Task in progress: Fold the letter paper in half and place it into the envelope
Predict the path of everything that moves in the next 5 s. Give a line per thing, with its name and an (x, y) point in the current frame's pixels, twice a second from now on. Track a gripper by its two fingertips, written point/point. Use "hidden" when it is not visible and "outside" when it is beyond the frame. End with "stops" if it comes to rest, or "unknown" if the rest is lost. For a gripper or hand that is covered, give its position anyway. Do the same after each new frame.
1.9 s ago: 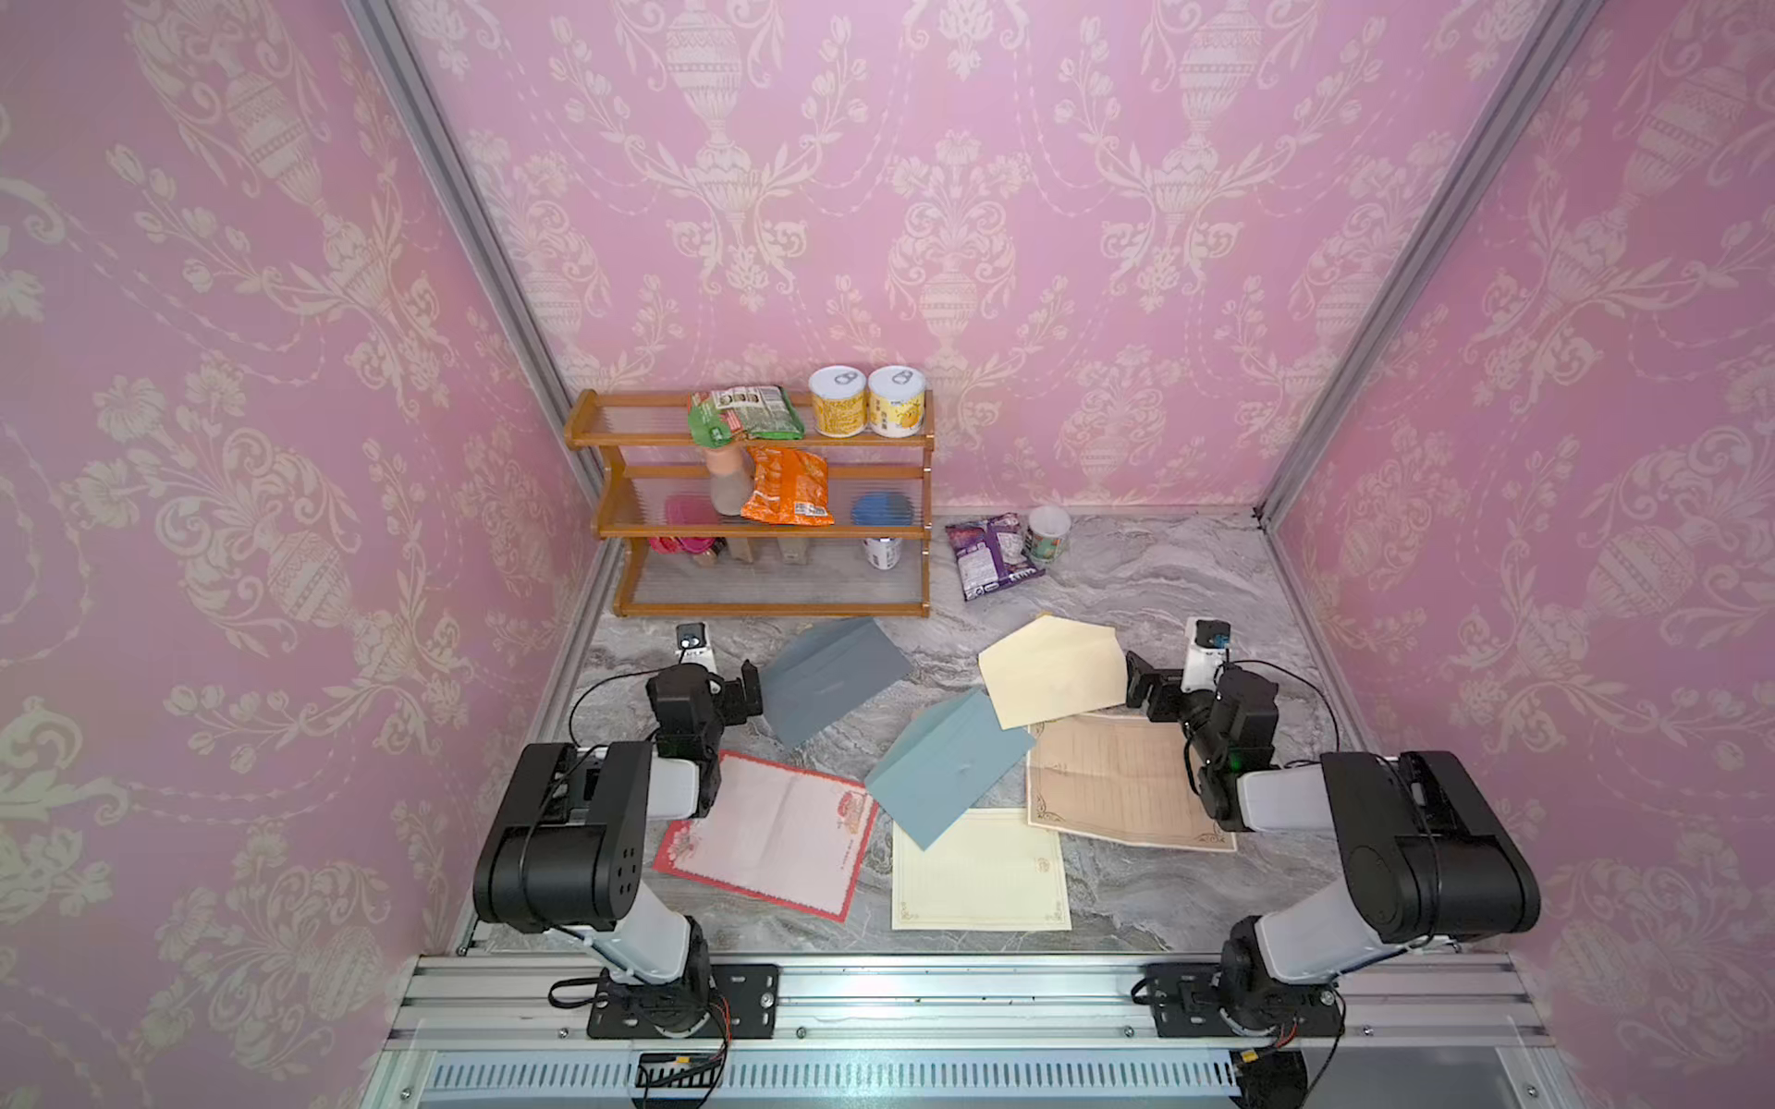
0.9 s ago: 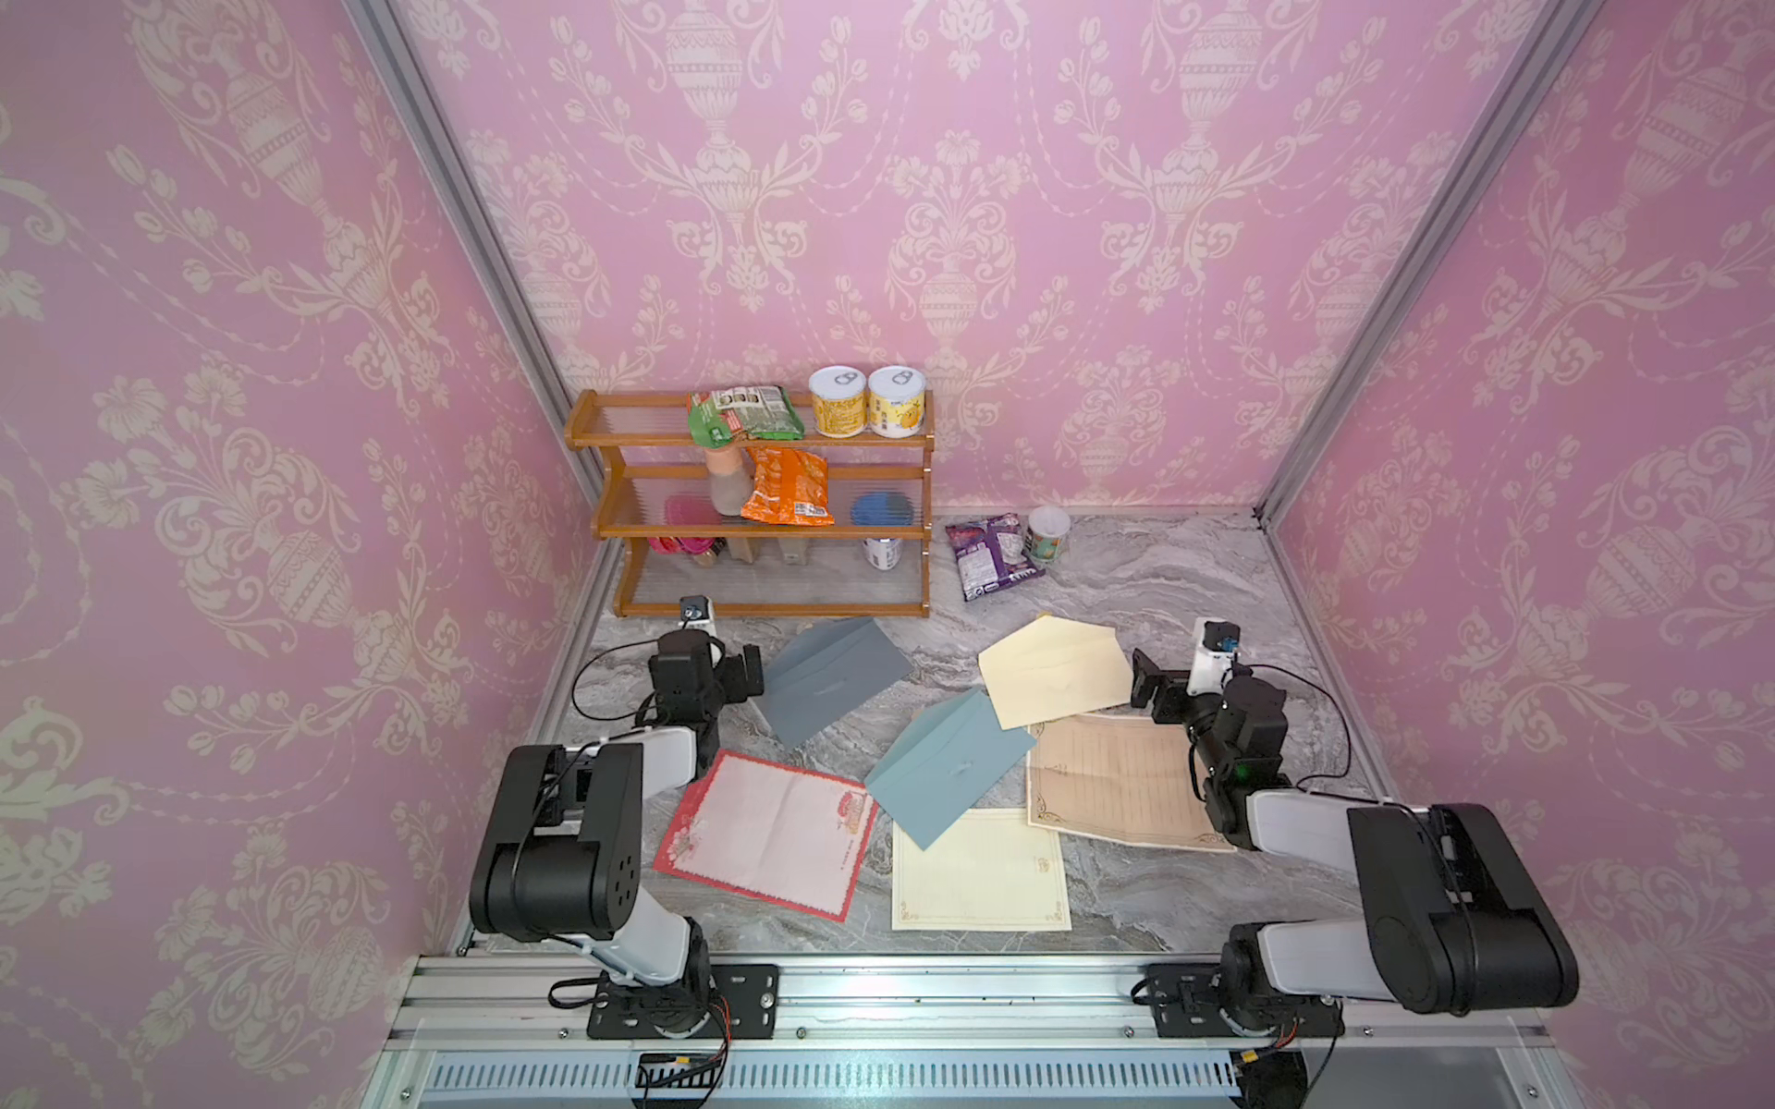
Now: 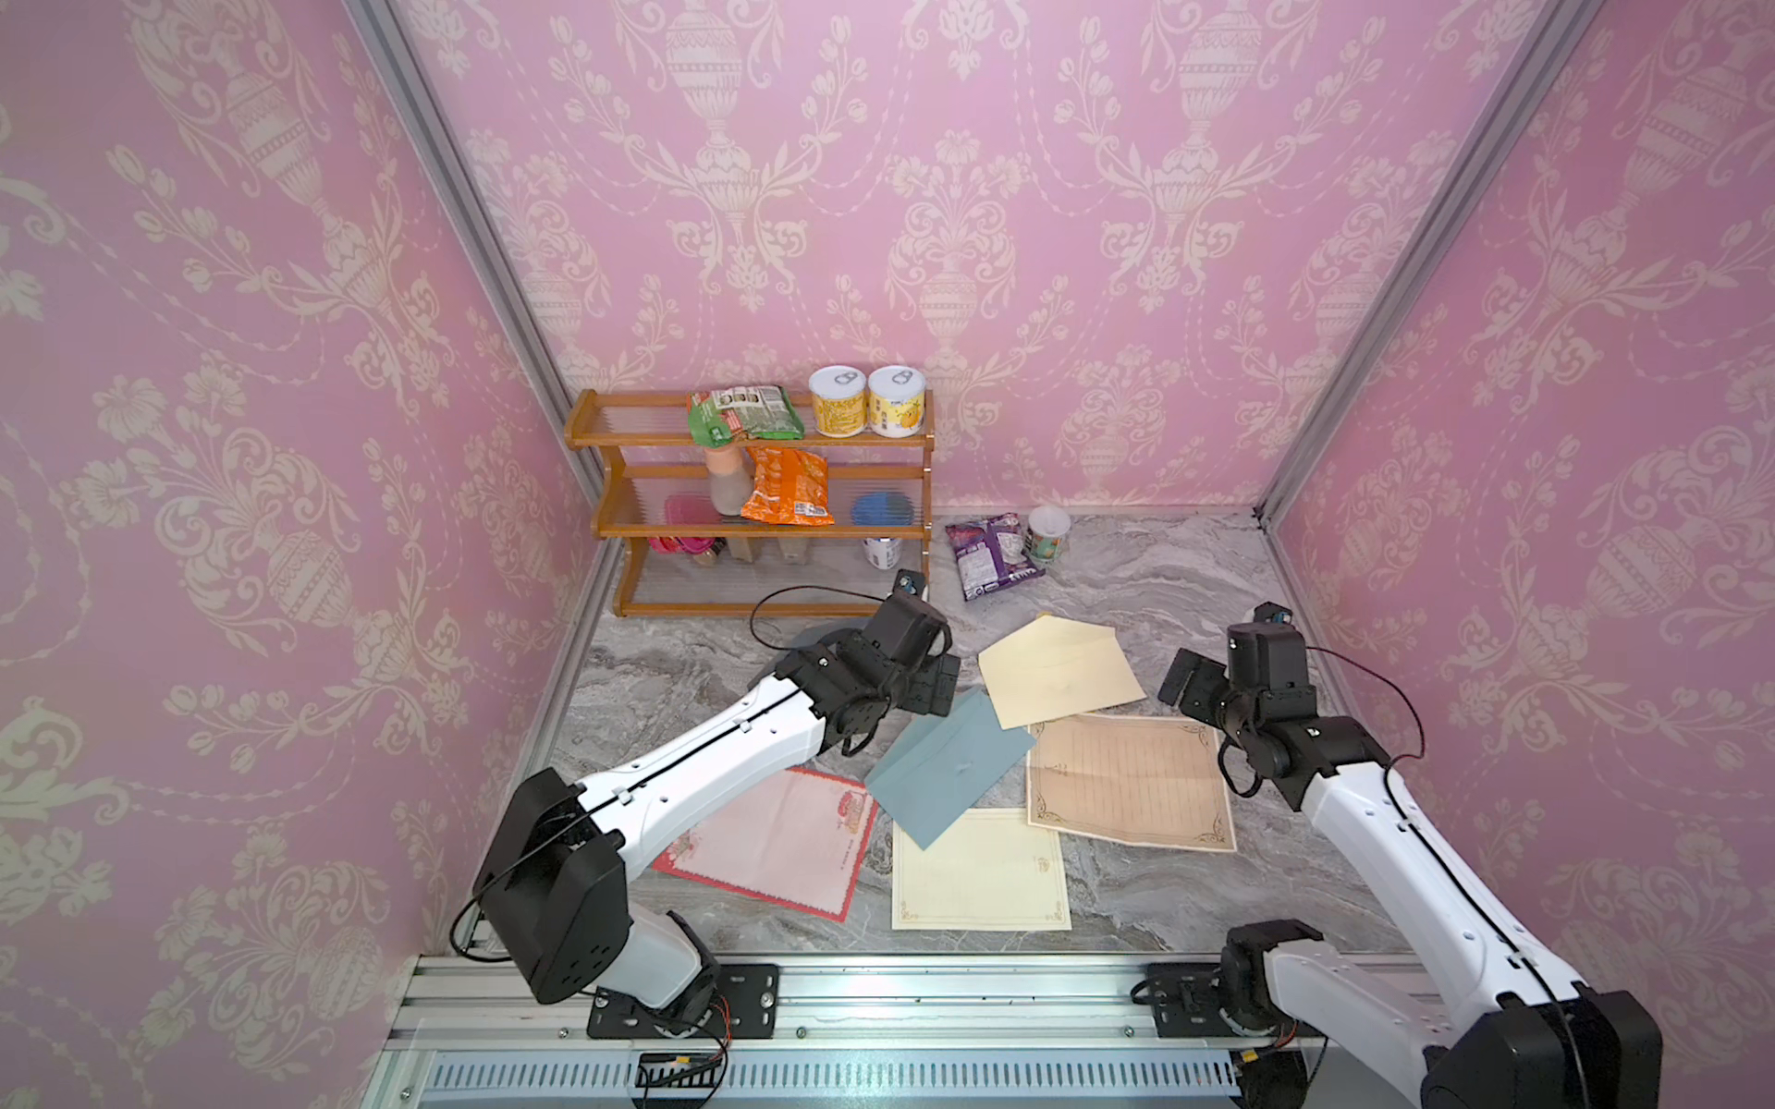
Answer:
tan lined letter paper: (1129, 782) (1129, 782) (1129, 782) (1129, 782) (1134, 772) (1130, 771) (1120, 755) (1101, 676) (1073, 634) (1073, 688) (1083, 713)
robot's left gripper: (874, 655)/(945, 673) (1011, 680)/(1067, 701) (1078, 731)/(1079, 732) (1085, 749)/(1086, 749) (1094, 746)/(1094, 746) (1102, 741)/(1103, 741) (1102, 739)/(1102, 739) (1053, 681)/(1083, 692) (989, 592)/(1041, 603) (1003, 609)/(1044, 618) (1032, 680)/(1033, 680)
robot's right gripper: (1173, 667)/(1246, 697) (1167, 707)/(1242, 735) (1190, 756)/(1259, 802) (1179, 744)/(1239, 793) (1174, 734)/(1223, 779) (1191, 740)/(1211, 759) (1197, 747)/(1197, 748) (1183, 639)/(1184, 639) (1143, 588)/(1144, 588) (1133, 650)/(1133, 650) (1139, 673)/(1140, 674)

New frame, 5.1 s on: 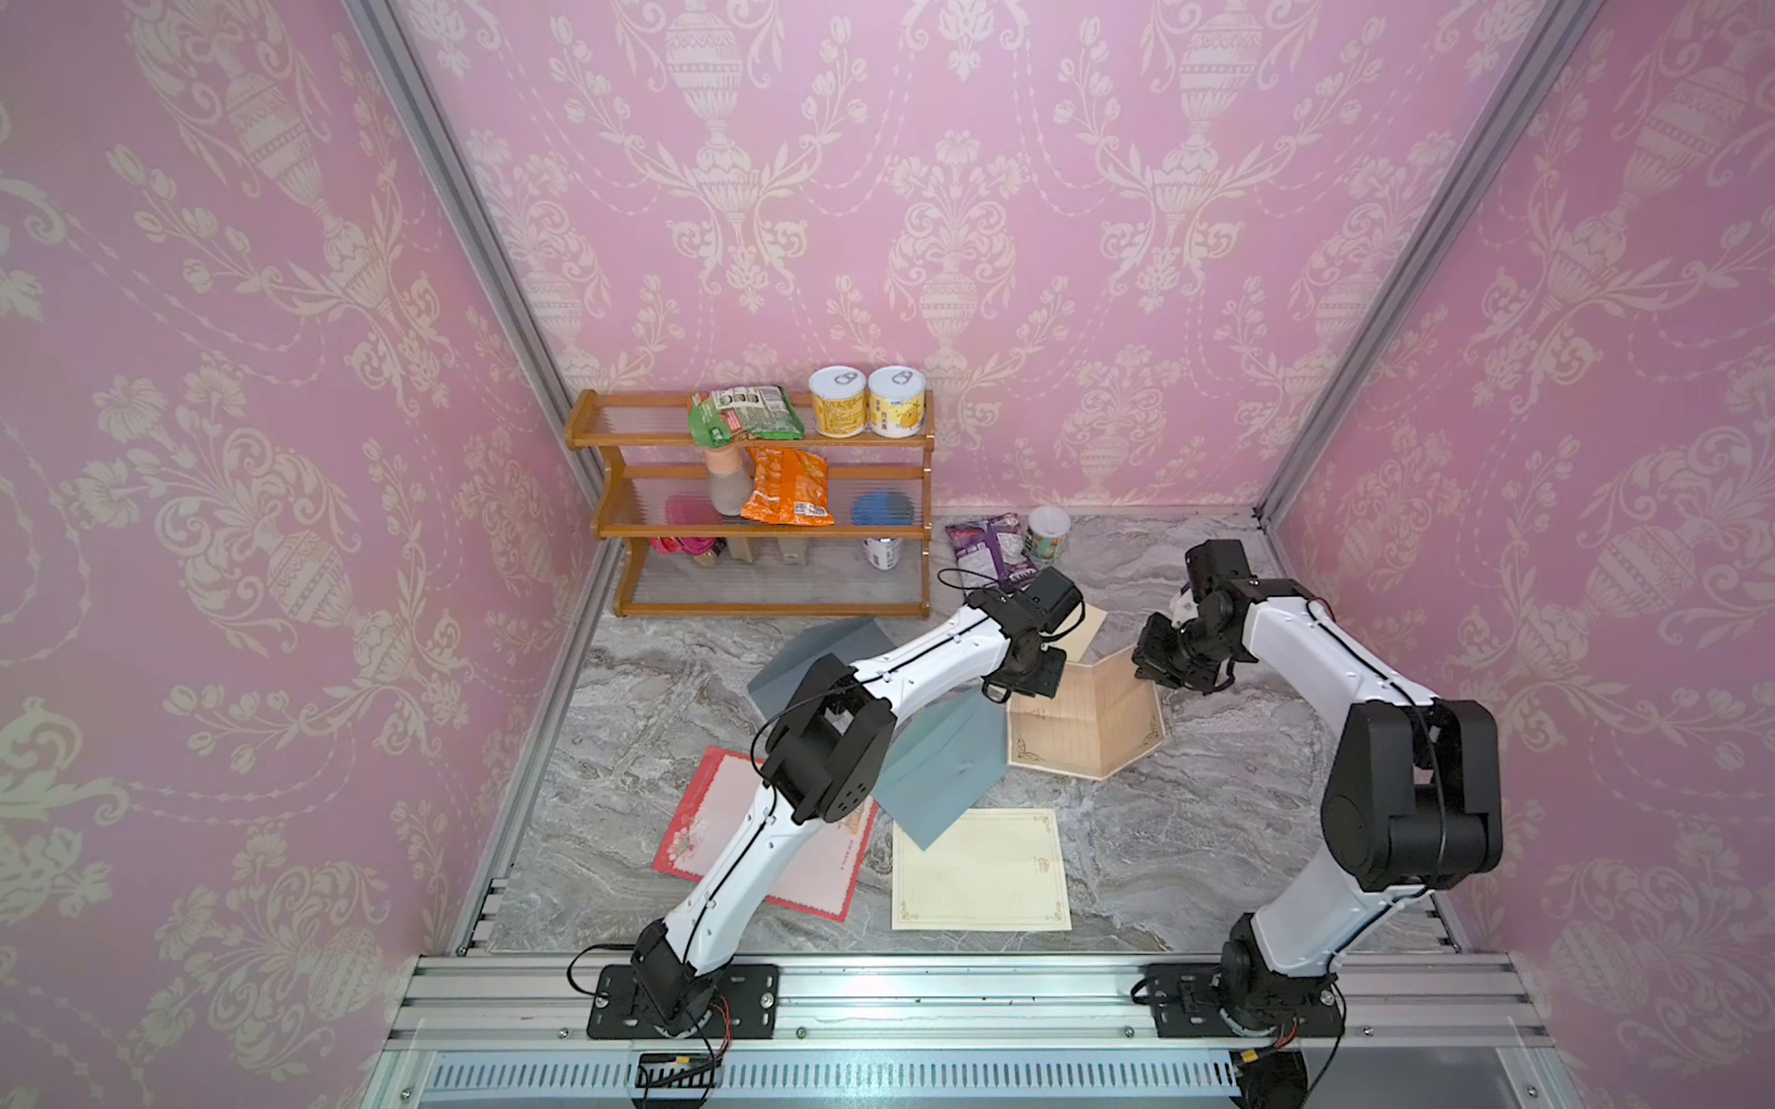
tan lined letter paper: (1084, 715) (1079, 715) (1057, 701) (1034, 696) (1034, 697) (1035, 704) (1036, 712) stops
robot's left gripper: (1033, 683)/(1033, 683) (1031, 694)/(1032, 694) (1004, 670)/(1005, 670) (984, 652)/(984, 652) (985, 650)/(985, 650) (1007, 684)/(1007, 684) (999, 700)/(999, 700) stops
robot's right gripper: (1138, 673)/(1138, 673) (1105, 651)/(1121, 665) (1071, 623)/(1102, 674) (1038, 595)/(1064, 647) (1023, 615)/(1058, 662) (1045, 650)/(1094, 688) (1047, 678)/(1095, 716) (1038, 684)/(1077, 728) (1046, 692)/(1071, 734) (1051, 712)/(1078, 755) (1056, 717)/(1070, 744)

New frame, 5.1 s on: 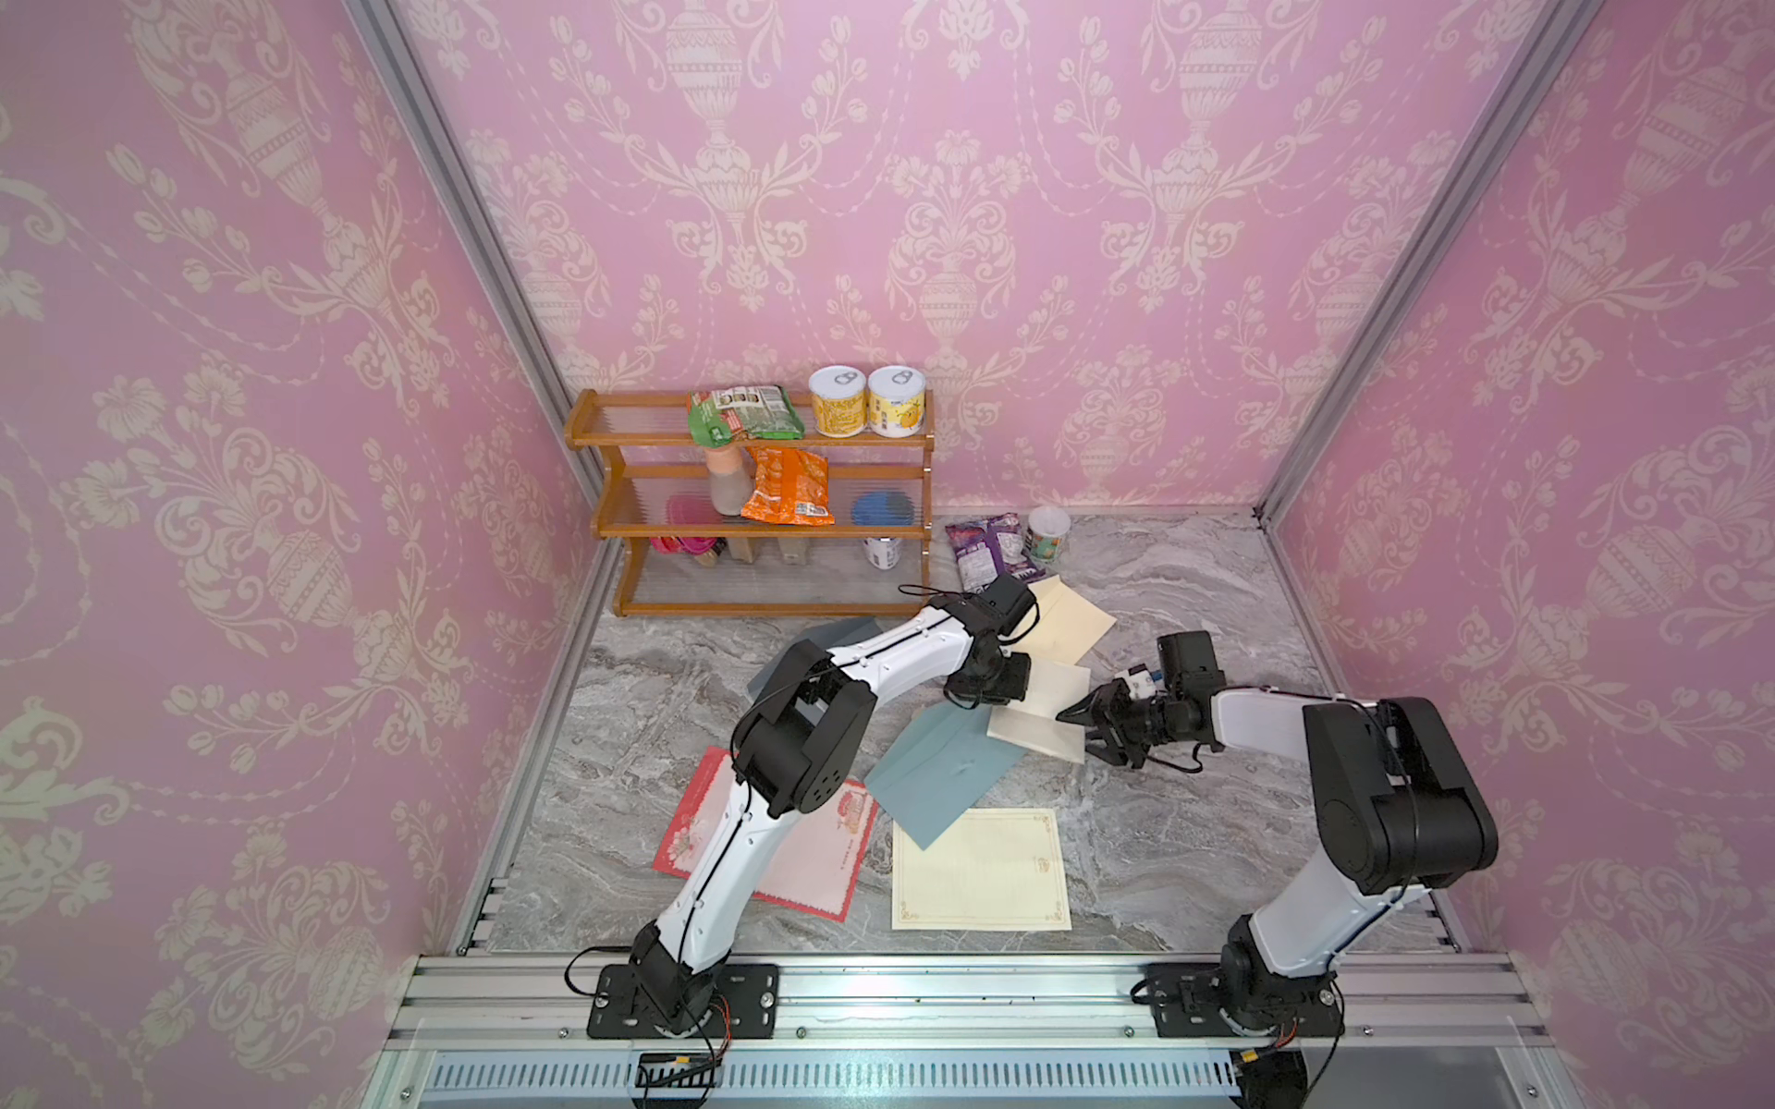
tan lined letter paper: (1040, 715) (1043, 707) (1056, 658) (1047, 587) (1028, 552) (1018, 566) (1015, 589) (1009, 593) stops
robot's left gripper: (1007, 701)/(1008, 701) (1009, 699)/(1010, 699) (979, 621)/(1044, 621) (958, 598)/(1009, 558) (981, 616)/(1006, 569) (1000, 570)/(1001, 569) (991, 581)/(991, 581) (982, 613)/(1005, 593) (1003, 608)/(1003, 608) (992, 616)/(992, 616) (988, 620)/(989, 620)
robot's right gripper: (1057, 717)/(1070, 740) (1059, 718)/(1059, 718) (1078, 652)/(1078, 652) (1060, 588)/(1061, 588) (1031, 562)/(1031, 563) (1021, 562)/(1021, 571) (1018, 569)/(1019, 582) (1018, 579)/(1018, 579) (1017, 569)/(1018, 586) (1023, 571)/(1023, 571) (1029, 570)/(1029, 570)

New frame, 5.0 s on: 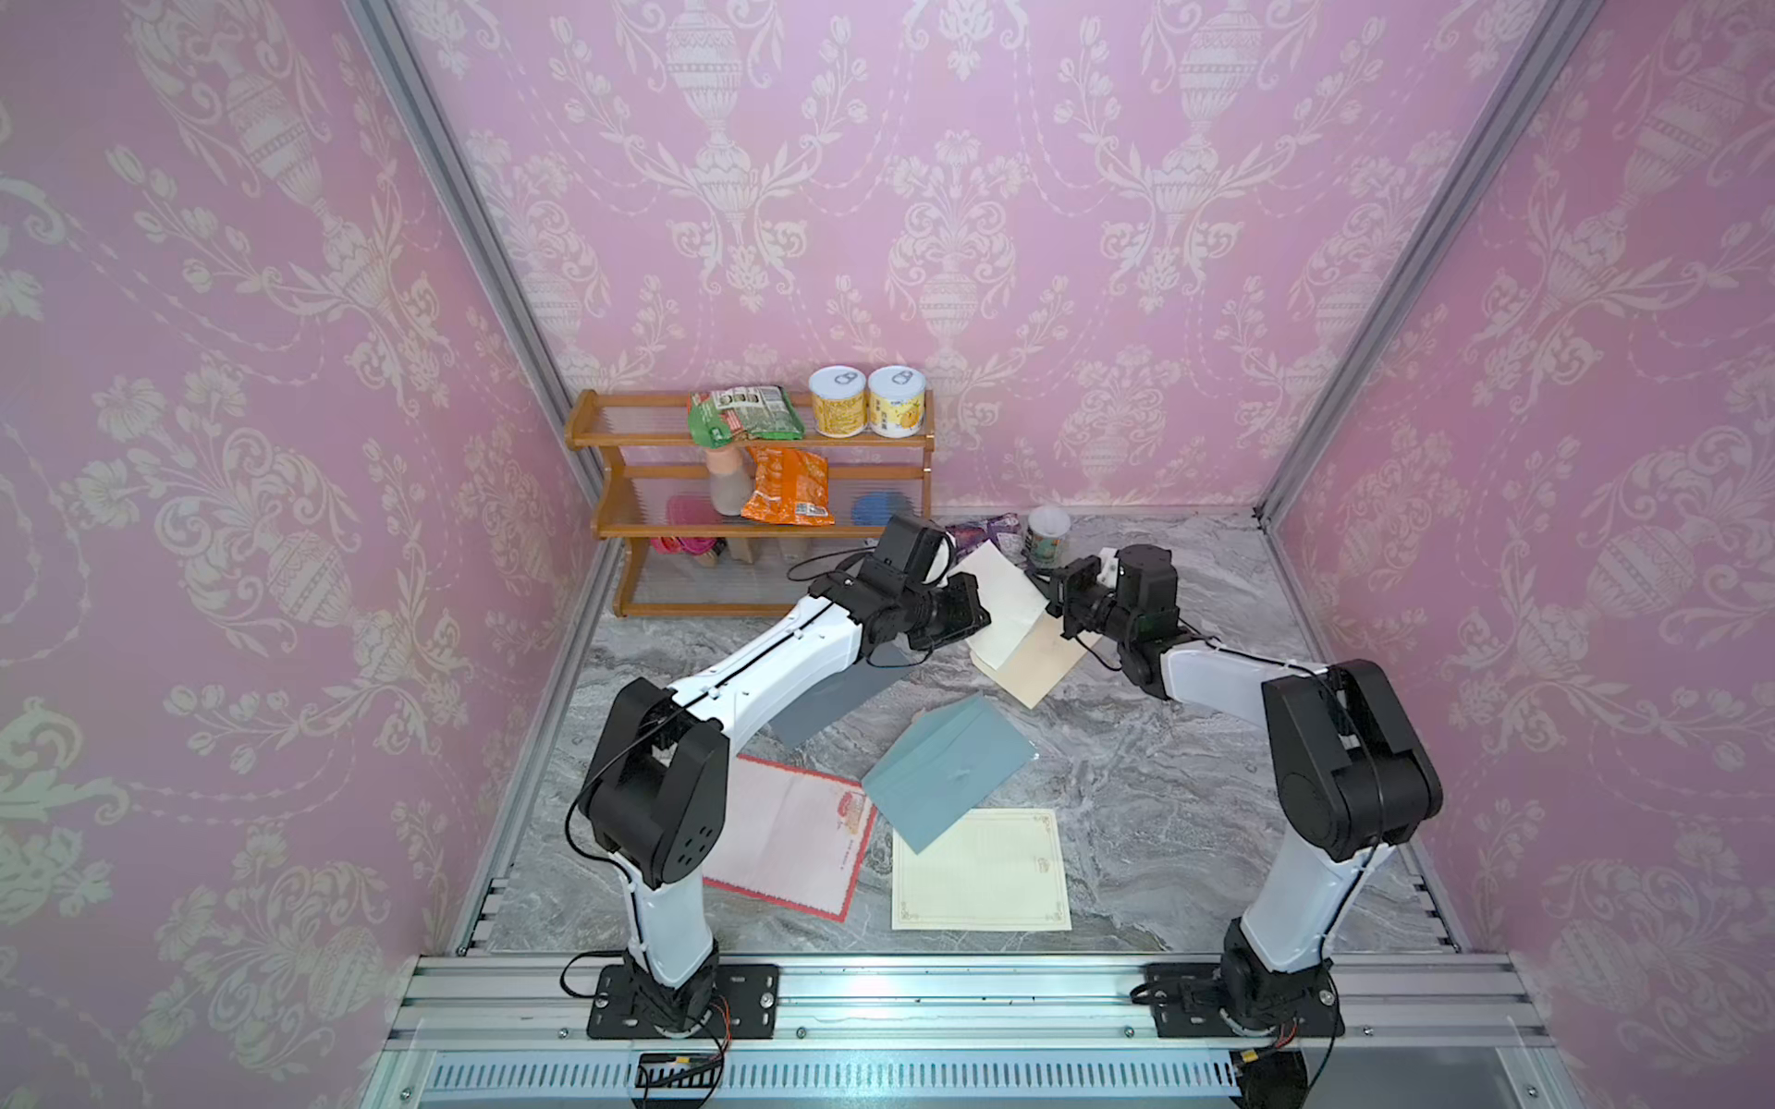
tan lined letter paper: (998, 602) (979, 579) (992, 550) (1003, 549) (1009, 540) (1007, 548) (1009, 565) (989, 564) (980, 578) stops
robot's left gripper: (988, 620)/(989, 620) (966, 597)/(966, 597) (981, 568)/(982, 568) (988, 569)/(989, 568) (996, 564)/(996, 563) (1002, 563)/(1002, 562) (1002, 564)/(1002, 563) (963, 568)/(976, 560) (918, 579)/(963, 552) (914, 577)/(961, 546) (923, 564)/(957, 532)
robot's right gripper: (1029, 570)/(1029, 570) (1062, 577)/(1063, 605) (1053, 571)/(1055, 628) (1039, 556)/(1031, 614) (1039, 541)/(1024, 600) (1031, 534)/(1015, 586) (1020, 546)/(1012, 571) (1019, 569)/(1019, 569) stops

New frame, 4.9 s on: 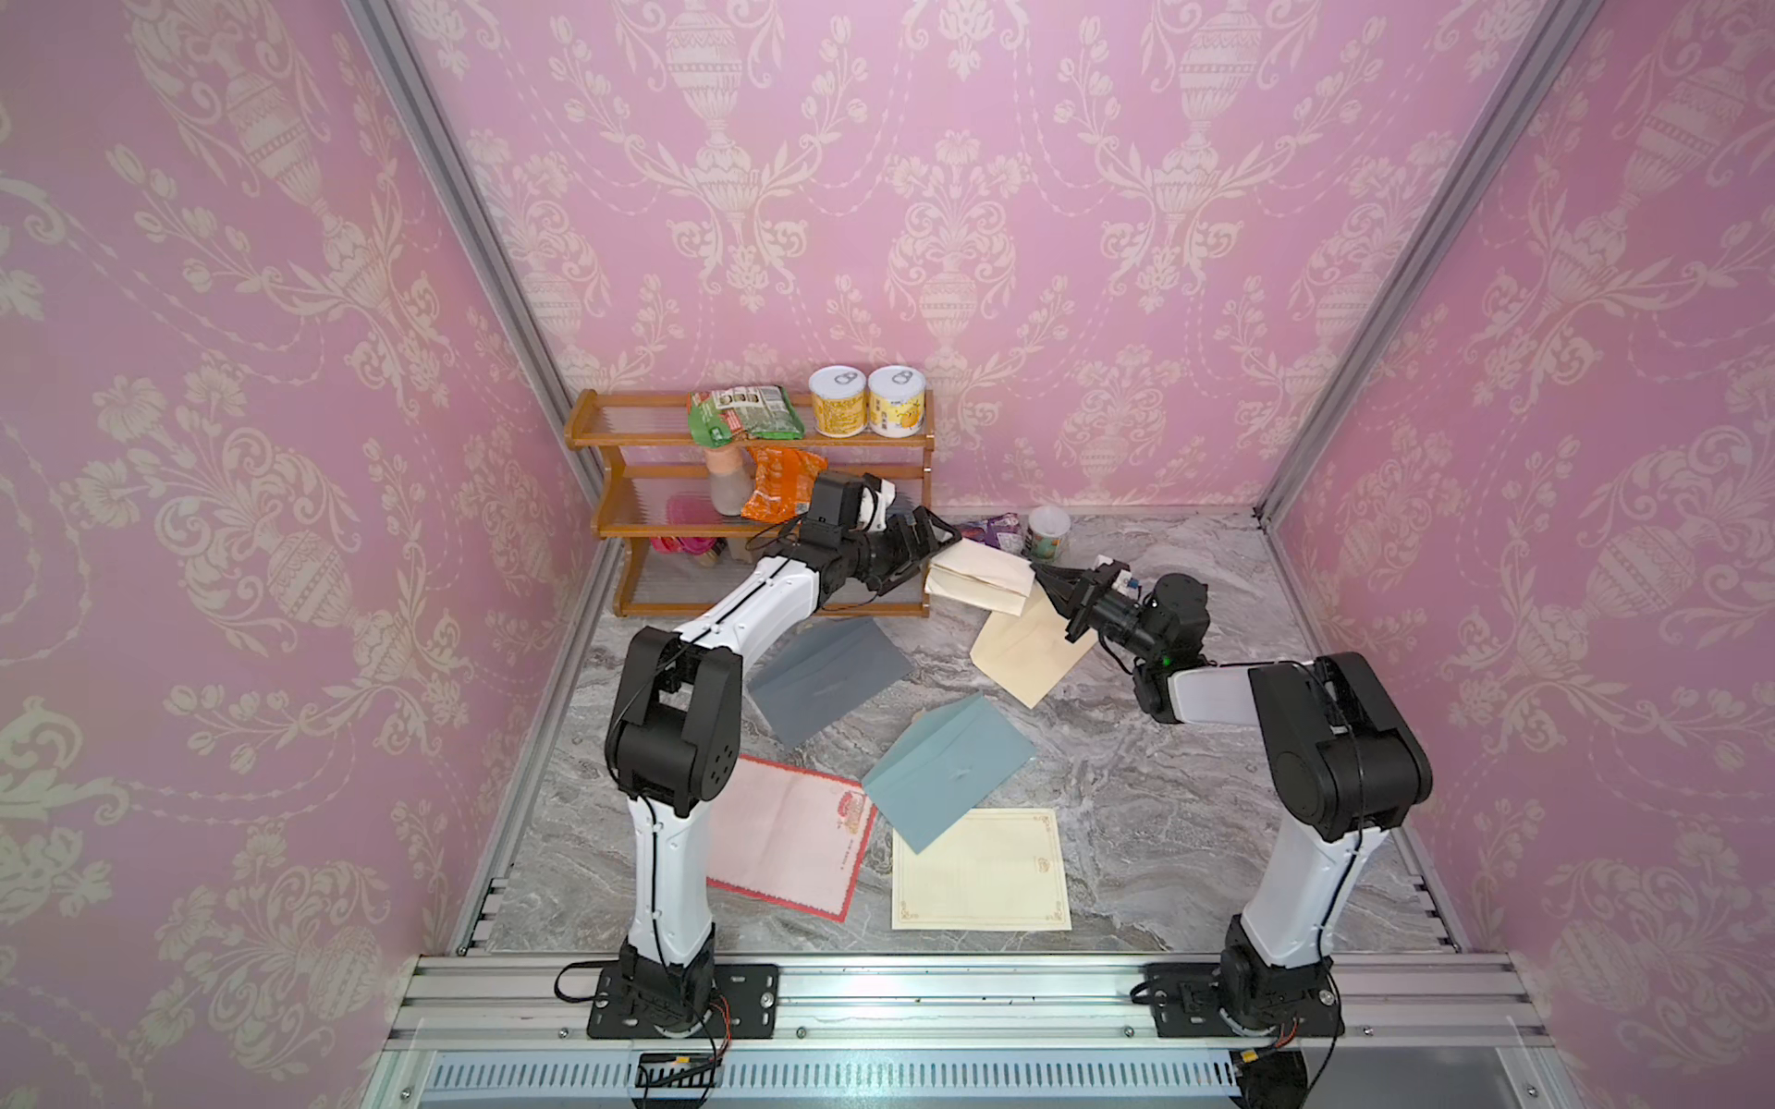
robot's left gripper: (921, 566)/(959, 535) (939, 549)/(962, 523) (951, 545)/(959, 535) (955, 541)/(955, 540) (954, 539)/(955, 538) (956, 538)/(956, 538) (949, 544)/(949, 543) (944, 557)/(954, 541) (879, 585)/(931, 547) (765, 623)/(830, 603) (755, 646)/(821, 652)
robot's right gripper: (1033, 564)/(1032, 565) (1028, 571)/(1028, 571) (1026, 572)/(1026, 572) (1038, 544)/(1016, 589) (1010, 545)/(988, 605) (1001, 534)/(979, 593) (994, 541)/(987, 558) (990, 551)/(989, 552) (988, 561)/(988, 562) (976, 593)/(976, 593) (974, 580)/(974, 580)

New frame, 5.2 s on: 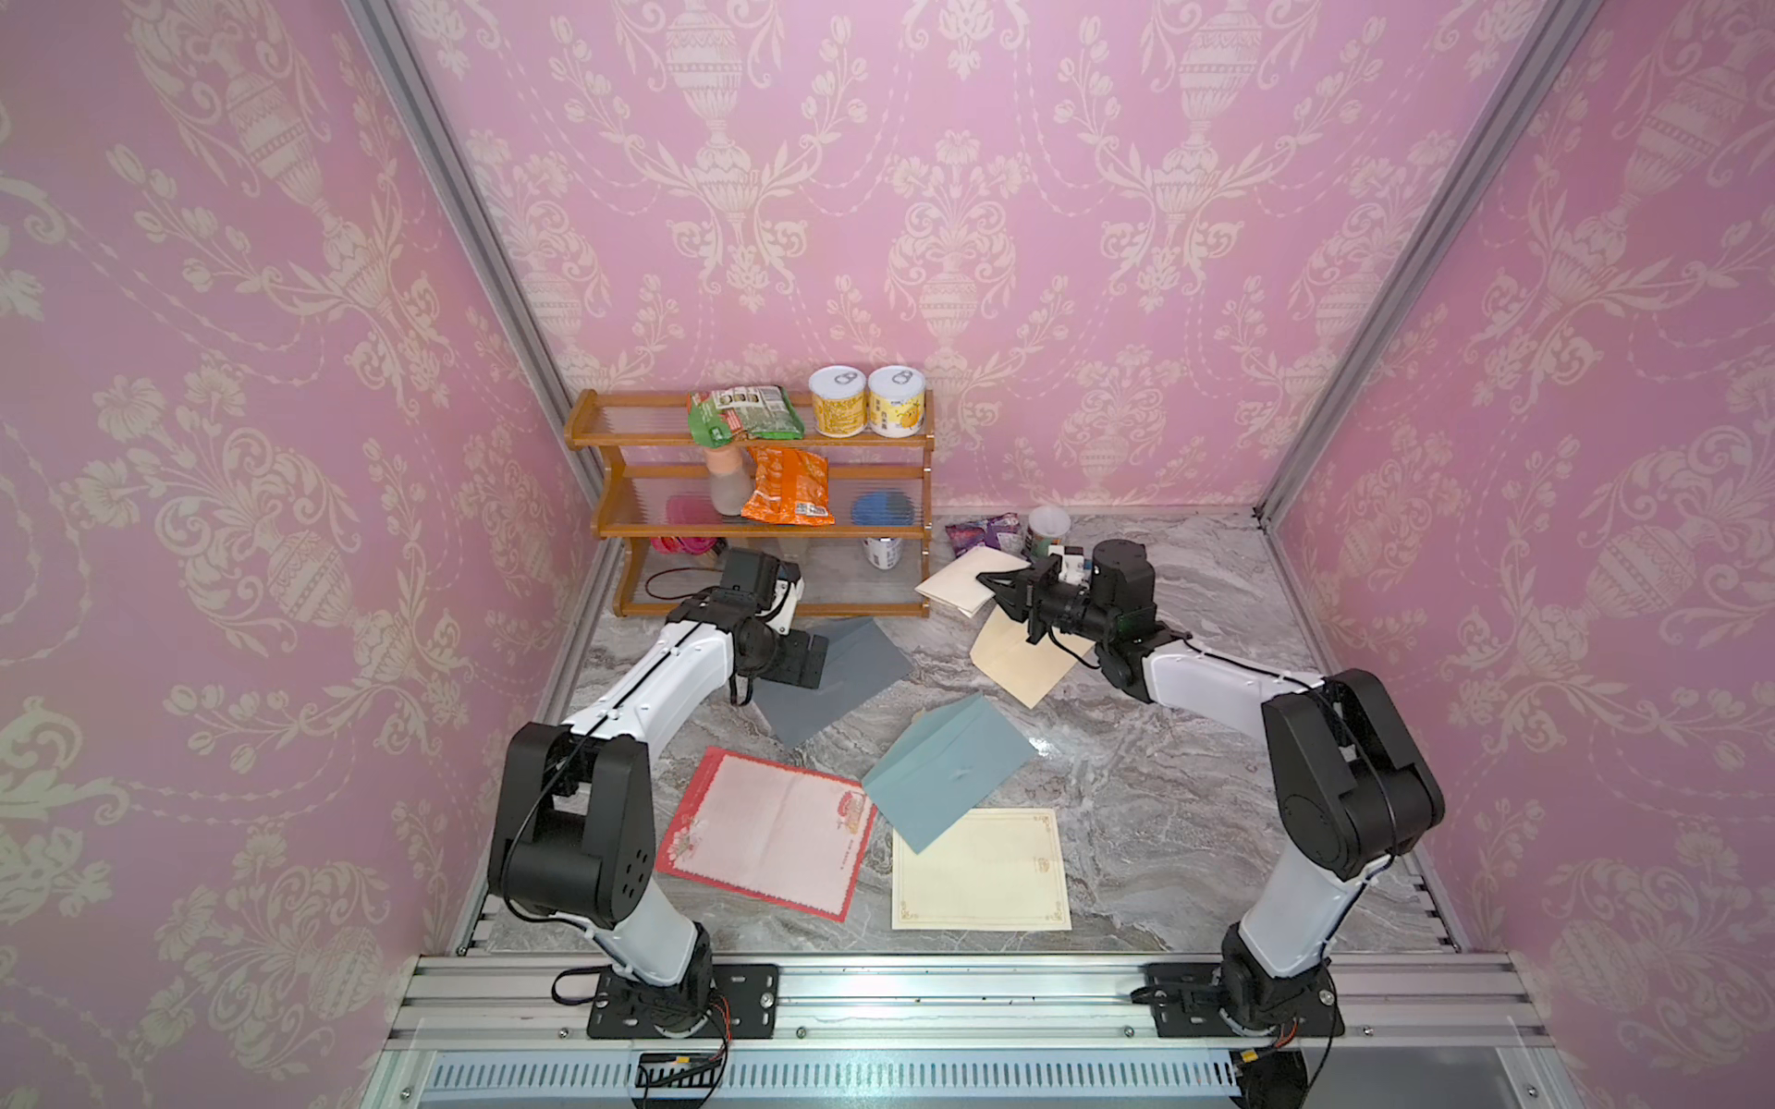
tan lined letter paper: (971, 582) (977, 581) (982, 580) (987, 581) (990, 584) (994, 587) (979, 602) (929, 598) (896, 612) stops
dark blue-gray envelope: (826, 676) (826, 676) (826, 676) (826, 676) (826, 676) (826, 676) (826, 662) (809, 639) (829, 648) (851, 639) (871, 624)
robot's left gripper: (759, 656)/(821, 667) (776, 661)/(824, 669) (773, 655)/(821, 663) (767, 640)/(815, 650) (782, 647)/(813, 653) (797, 654)/(798, 654) (794, 645)/(794, 645) (792, 622)/(793, 622) (820, 635)/(820, 634) (854, 618)/(854, 618) (865, 601)/(866, 601)
robot's right gripper: (979, 576)/(979, 576) (988, 581)/(988, 581) (992, 575)/(992, 576) (999, 573)/(999, 574) (1003, 580)/(1003, 580) (1004, 583)/(1004, 584) (990, 600)/(990, 601) (934, 597)/(934, 598) (907, 603)/(907, 603) (886, 595)/(887, 596) (889, 596)/(890, 596)

